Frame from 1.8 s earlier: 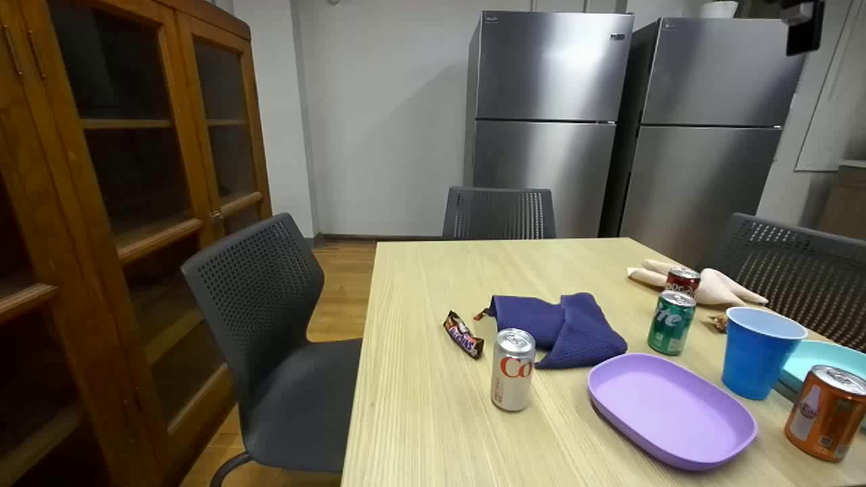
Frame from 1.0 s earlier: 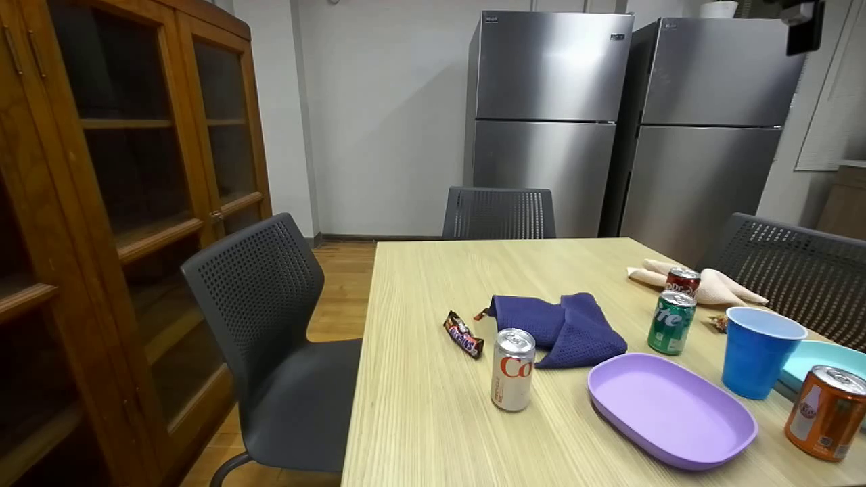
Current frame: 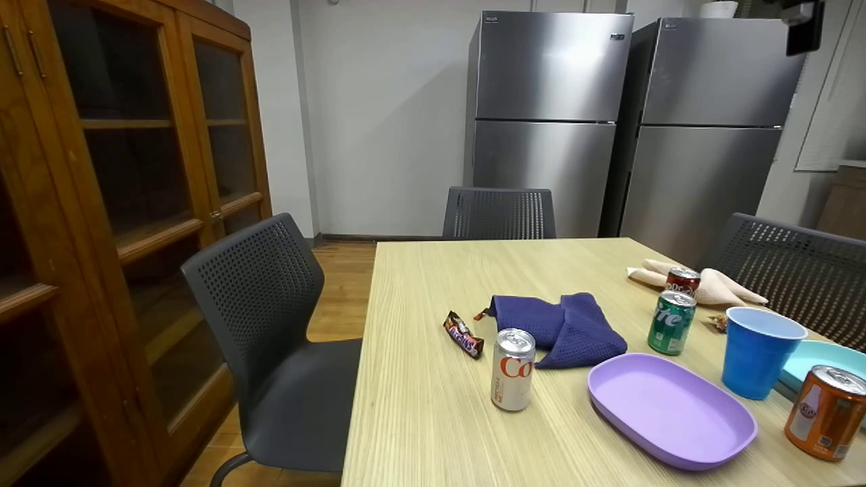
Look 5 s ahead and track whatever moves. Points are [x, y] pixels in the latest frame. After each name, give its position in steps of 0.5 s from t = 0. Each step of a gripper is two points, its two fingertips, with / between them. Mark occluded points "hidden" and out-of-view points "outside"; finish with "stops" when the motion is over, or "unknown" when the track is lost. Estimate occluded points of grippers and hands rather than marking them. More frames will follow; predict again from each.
gripper: outside/[808, 52] outside/[808, 52] outside/[808, 52] outside/[808, 52] outside/[808, 52] outside/[809, 52] [852, 66]/[782, 76] [761, 119]/[702, 127] [698, 148]/[646, 156] [674, 155]/[624, 165] [671, 158]/[622, 167]

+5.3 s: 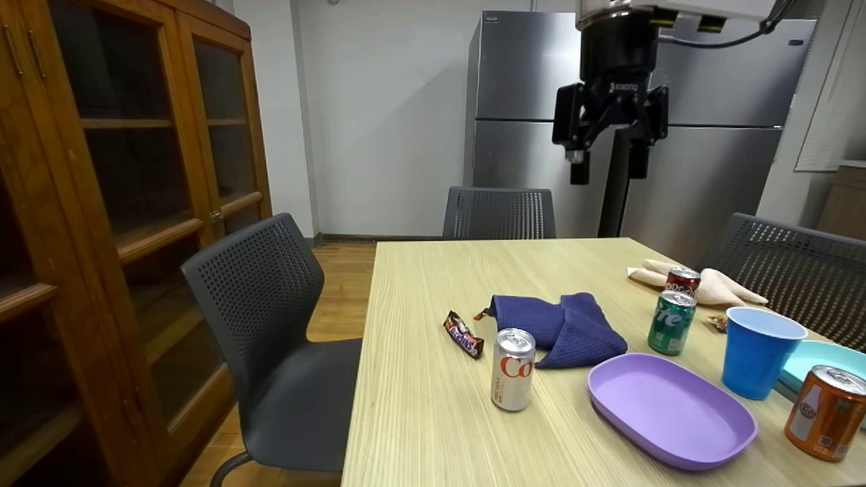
gripper: [632, 179]/[583, 185] [577, 224]/[526, 229] [547, 253]/[494, 259] [537, 270]/[483, 279] [541, 291]/[486, 300] [545, 303]/[490, 313] [545, 303]/[490, 313] [546, 309]/[490, 319] [539, 327]/[484, 336] [540, 342]/[485, 350] [541, 350]/[485, 359]

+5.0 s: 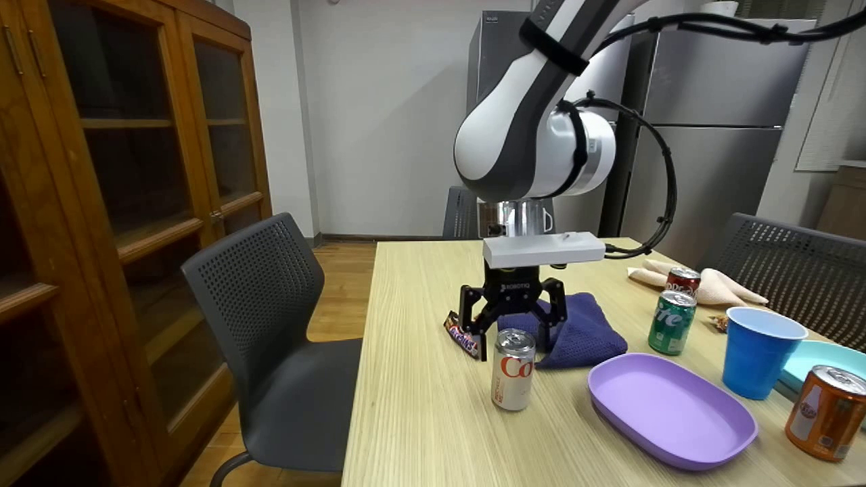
silver Diet Coke can: [513, 369] [513, 369] [511, 369] [518, 341] [555, 297] [612, 274] [657, 264] [703, 254] [752, 254] [798, 263] [828, 274]
gripper: [541, 350]/[485, 359] [536, 359]/[493, 367] [533, 362]/[497, 368] [535, 333]/[498, 339] [578, 283]/[543, 289] [635, 260]/[598, 264] [670, 240]/[630, 244] [723, 239]/[679, 241] [788, 245]/[739, 245] [836, 255]/[781, 253] outside/[815, 264]

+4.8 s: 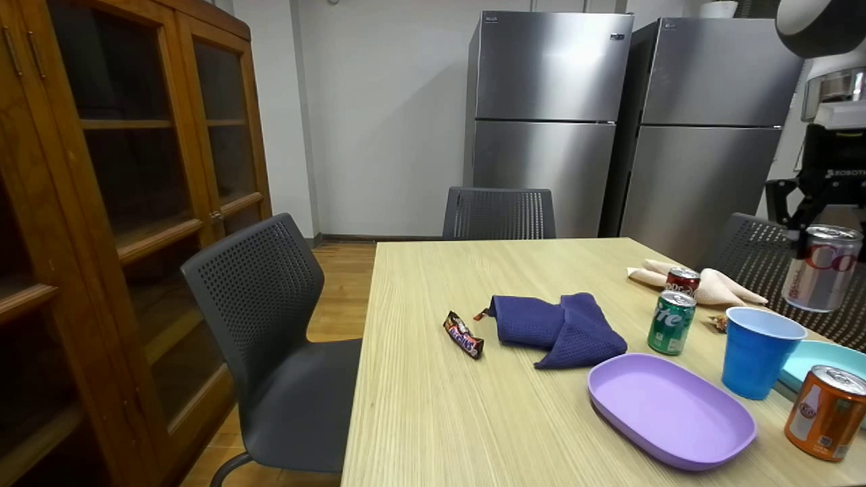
silver Diet Coke can: [823, 268] [837, 283] [851, 298] [862, 312] [864, 326] [865, 338] [865, 350] hidden hidden hidden hidden
gripper: [860, 262]/[802, 259] outside/[827, 272] outside/[831, 287] outside/[846, 300] outside/[853, 315] outside/[844, 329] outside/[859, 336] outside outside outside outside

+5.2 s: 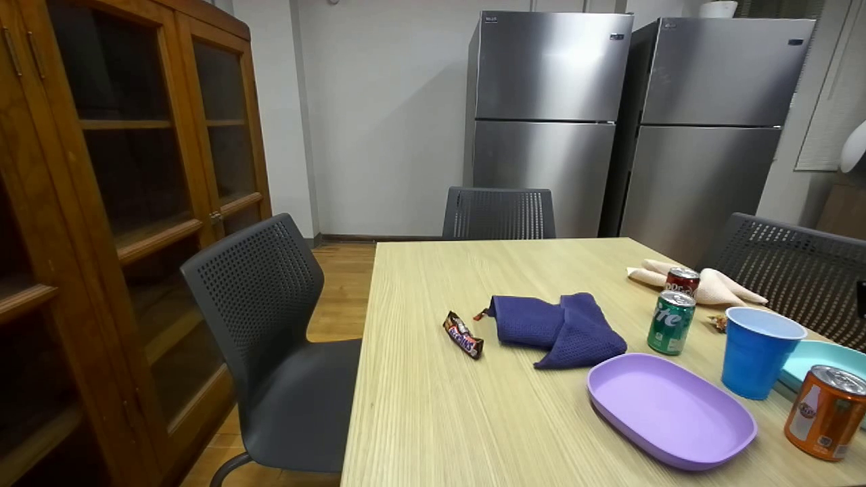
gripper: outside outside outside outside outside/[865, 279] outside/[864, 279] outside/[864, 279] outside outside outside outside/[844, 343]

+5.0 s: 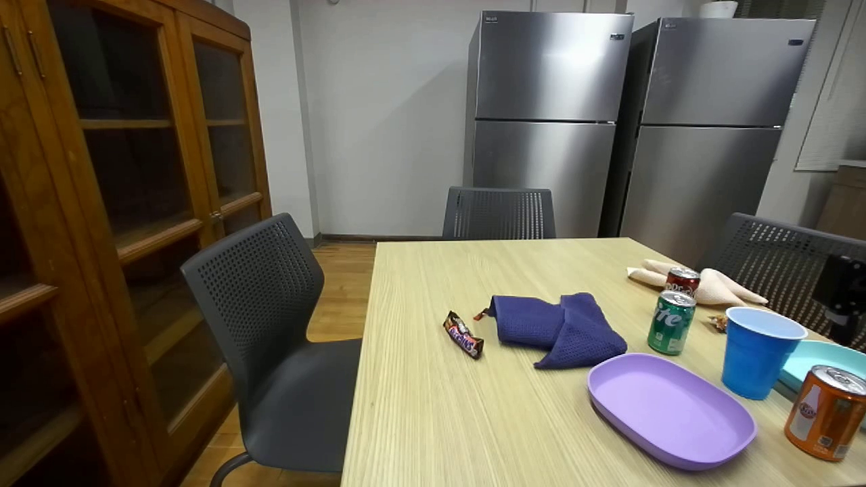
orange soda can: [828, 413] [828, 413] [828, 413] [828, 413] [828, 413] [831, 414] [830, 412] [836, 395] [862, 372] [865, 357] [865, 346]
gripper: outside/[844, 343] outside/[832, 365] outside/[818, 374] outside/[806, 381] outside/[805, 384] outside/[812, 389] [862, 389]/[812, 389] outside/[819, 373] outside/[854, 350] outside outside

